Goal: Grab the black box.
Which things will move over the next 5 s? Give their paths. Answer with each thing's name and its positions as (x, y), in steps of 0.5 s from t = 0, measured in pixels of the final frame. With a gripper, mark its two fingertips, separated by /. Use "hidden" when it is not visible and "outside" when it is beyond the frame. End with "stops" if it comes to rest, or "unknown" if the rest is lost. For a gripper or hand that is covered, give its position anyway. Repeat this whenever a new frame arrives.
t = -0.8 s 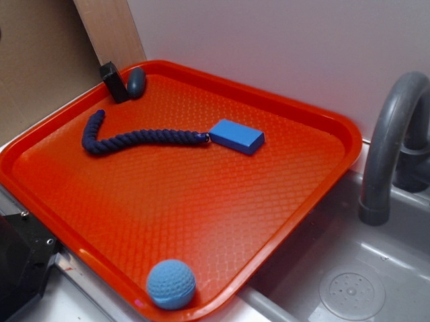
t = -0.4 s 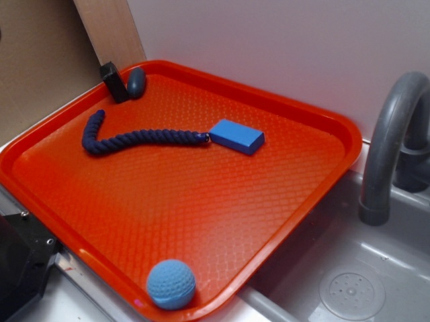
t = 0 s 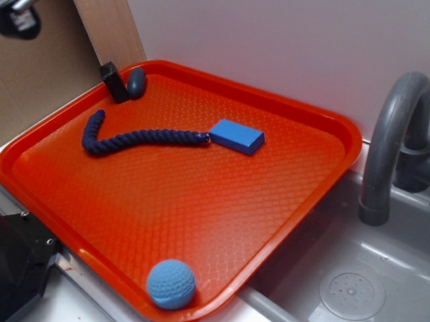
black box: (114, 82) (114, 82) (114, 82) (114, 82) (114, 82) (116, 80) (119, 79) (119, 79) (118, 80) (118, 81) (107, 77)
robot's right gripper: outside/(22, 31) (38, 56)/(81, 45) (51, 81)/(93, 71) (49, 81)/(91, 71) (55, 84)/(95, 74) (83, 92)/(122, 82) (90, 83)/(128, 74) (93, 87)/(131, 76) (92, 80)/(128, 66) (99, 81)/(124, 72) (93, 81)/(119, 73)

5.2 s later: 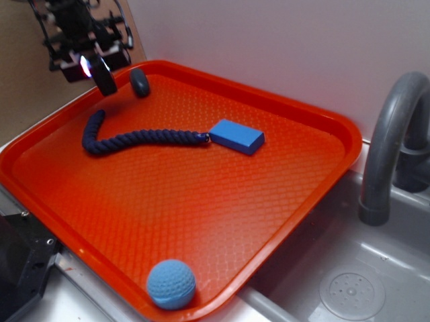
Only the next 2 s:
black box: (102, 75) (56, 14) hidden hidden (81, 23)
robot's right gripper: (84, 69)/(111, 60) (50, 2)/outside outside outside (76, 12)/(109, 13)

